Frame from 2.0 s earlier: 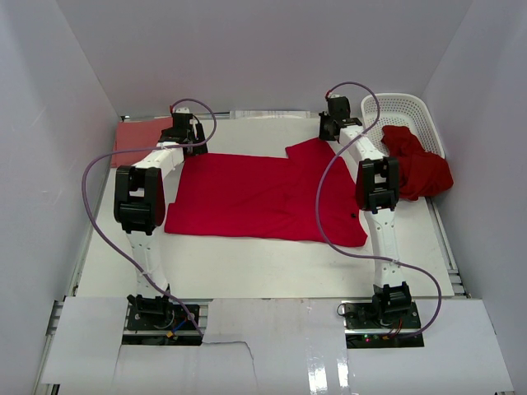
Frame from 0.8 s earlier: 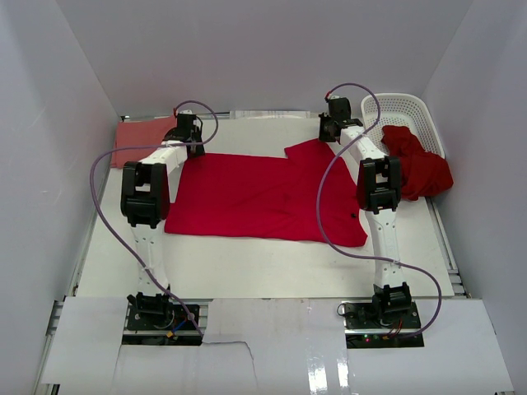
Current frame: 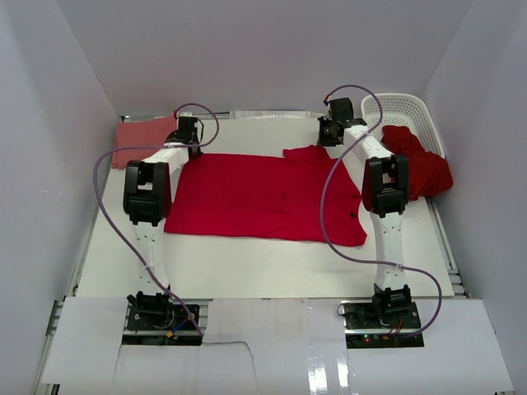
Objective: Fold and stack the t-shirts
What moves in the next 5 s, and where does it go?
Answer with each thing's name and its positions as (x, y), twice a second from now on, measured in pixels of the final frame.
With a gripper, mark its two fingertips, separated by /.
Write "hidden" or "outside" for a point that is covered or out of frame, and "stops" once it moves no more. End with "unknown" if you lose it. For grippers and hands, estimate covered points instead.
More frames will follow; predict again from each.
robot's left gripper: (189, 155)/(192, 155) (187, 172)/(191, 171) (183, 176)/(188, 175) (184, 150)/(188, 149) (173, 160)/(181, 158) (177, 160)/(182, 158) (181, 157)/(183, 157) (181, 157)/(181, 157) (175, 160)/(175, 160) (176, 155)/(176, 155) (175, 155)/(175, 155)
robot's right gripper: (319, 145)/(319, 145) (319, 157)/(319, 157) (319, 153)/(319, 153) (323, 130)/(323, 130) (326, 132)/(326, 132) (325, 133)/(325, 133) (325, 133)/(325, 133) (324, 135)/(324, 135) (328, 135)/(328, 135) (332, 153)/(332, 153) (346, 148)/(346, 148)

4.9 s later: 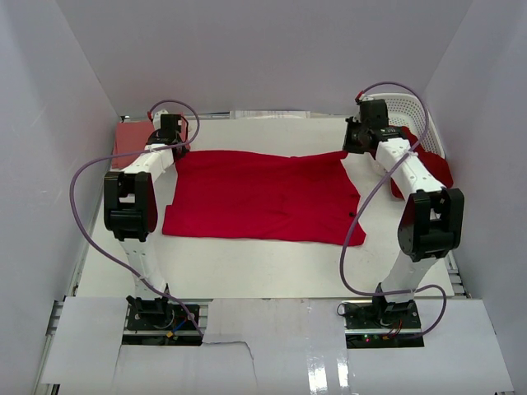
bright red t-shirt: (265, 197) (264, 202) (264, 204) (264, 204) (264, 206) (264, 208) stops
robot's left gripper: (175, 154)/(175, 154) (174, 162)/(174, 162) (170, 162)/(170, 162) (170, 162)/(170, 162) (169, 169)/(169, 169) (168, 173)/(168, 173) (168, 177)/(168, 177) (167, 186)/(167, 186) (160, 201)/(177, 193) (153, 183)/(172, 172) (190, 166)/(209, 160)
robot's right gripper: (345, 148)/(345, 148) (348, 165)/(348, 165) (346, 176)/(346, 176) (348, 176)/(348, 176) (349, 179)/(349, 179) (348, 184)/(348, 184) (345, 192)/(345, 192) (341, 213)/(341, 213) (338, 222)/(348, 223) (337, 208)/(349, 210) (304, 194)/(313, 195)

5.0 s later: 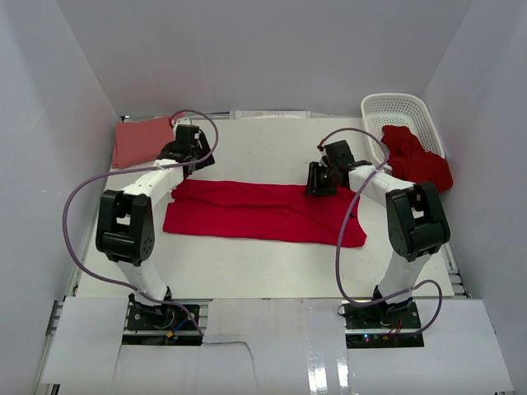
robot's left gripper: (188, 166)/(207, 159) (195, 171)/(214, 167) (194, 173)/(214, 168) (197, 176)/(217, 171) (198, 179)/(219, 173) (200, 178)/(220, 173) (200, 179)/(221, 174) (198, 187)/(219, 183) (194, 194)/(215, 190) (189, 194)/(210, 188) (186, 209)/(208, 202)
robot's right gripper: (305, 194)/(314, 195) (296, 193)/(303, 194) (296, 195)/(304, 195) (300, 195)/(305, 195) (303, 199)/(303, 199) (297, 214)/(297, 214) (290, 226)/(295, 226) (305, 195)/(314, 196) (328, 195)/(333, 196) (328, 184)/(332, 184) (313, 159)/(319, 159)

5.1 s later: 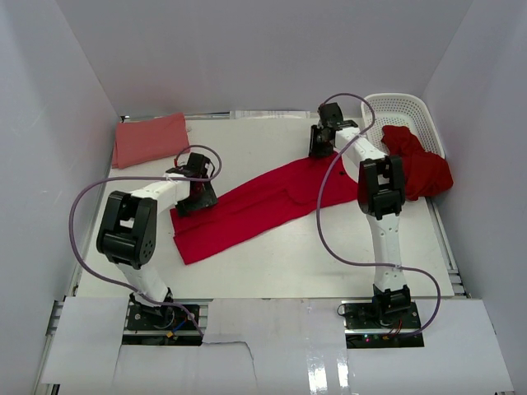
bright red t-shirt: (263, 204) (270, 211) (274, 215) (275, 218) (275, 220) (279, 216) stops
robot's left gripper: (187, 215)/(209, 208) (199, 245)/(222, 236) (207, 254)/(230, 246) (212, 261)/(235, 253) (217, 268)/(241, 261) (242, 273)/(266, 267) (260, 294)/(287, 290) (268, 252)/(297, 246) (252, 171)/(277, 168) (259, 161)/(281, 160) (259, 147)/(281, 145)
robot's right gripper: (311, 156)/(316, 157) (297, 149)/(308, 151) (326, 151)/(327, 151) (336, 186)/(336, 186) (324, 169)/(324, 169) (304, 153)/(304, 153) (302, 150)/(302, 150) (299, 148)/(299, 148) (308, 140)/(310, 140) (304, 169)/(306, 169) (301, 174)/(302, 175)

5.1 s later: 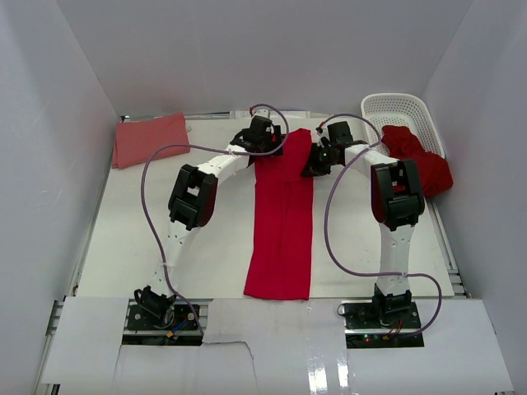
bright red t-shirt: (282, 216) (281, 214) (277, 212) (277, 212) (277, 210) (280, 204) (285, 196) stops
robot's left gripper: (259, 151)/(280, 149) (262, 144)/(282, 142) (264, 135)/(279, 131) (262, 120)/(279, 117) (263, 130)/(279, 127) (265, 130)/(281, 128) (262, 123)/(279, 122) (233, 114)/(255, 108) (229, 234)/(252, 232) (226, 250)/(249, 244) (232, 252)/(254, 245)
robot's right gripper: (302, 174)/(302, 174) (298, 177)/(298, 177) (297, 177)/(297, 177) (297, 171)/(297, 171) (296, 161)/(296, 161) (300, 153)/(300, 153) (304, 146)/(304, 146) (307, 140)/(316, 143) (316, 260)/(330, 261) (312, 272)/(324, 273) (301, 271)/(311, 273)

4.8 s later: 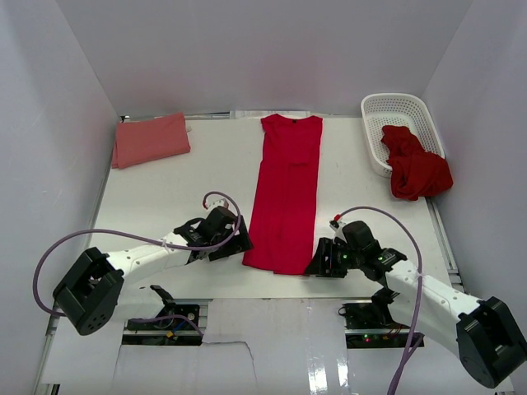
bright red t-shirt: (286, 195) (286, 195) (286, 195) (286, 195) (285, 206) (284, 211) stops
robot's left gripper: (229, 253)/(252, 247) (232, 253)/(253, 248) (238, 256)/(254, 254) (249, 260)/(249, 260) (251, 274)/(251, 274) (254, 285)/(254, 285) stops
robot's right gripper: (305, 272)/(316, 274) (306, 273)/(306, 273) (305, 273)/(305, 273) (305, 273)/(305, 273) (310, 284)/(310, 284) (315, 287)/(315, 287) (302, 281)/(318, 281) (308, 290)/(322, 291) (308, 287)/(318, 288) (316, 285)/(316, 285) (315, 282)/(315, 282)

